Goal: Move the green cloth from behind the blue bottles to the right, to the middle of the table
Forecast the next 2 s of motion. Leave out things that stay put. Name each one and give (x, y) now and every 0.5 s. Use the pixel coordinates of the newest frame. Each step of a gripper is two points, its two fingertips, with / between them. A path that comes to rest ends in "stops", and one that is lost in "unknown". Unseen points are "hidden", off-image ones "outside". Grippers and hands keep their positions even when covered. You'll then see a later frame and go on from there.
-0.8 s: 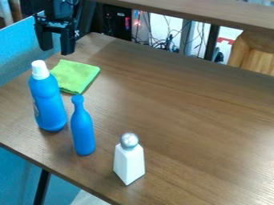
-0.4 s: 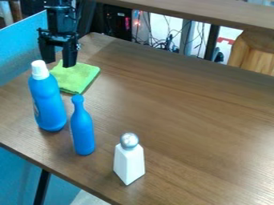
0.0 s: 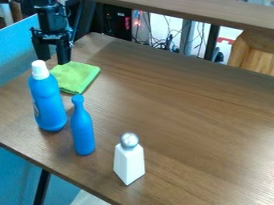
green cloth: (72, 76) (72, 76) (83, 80) (109, 89) (135, 99)
black robot gripper: (45, 59)/(63, 63) (48, 65)/(67, 71) (62, 73)/(81, 80) (92, 84)/(112, 91) (123, 95)/(142, 103)

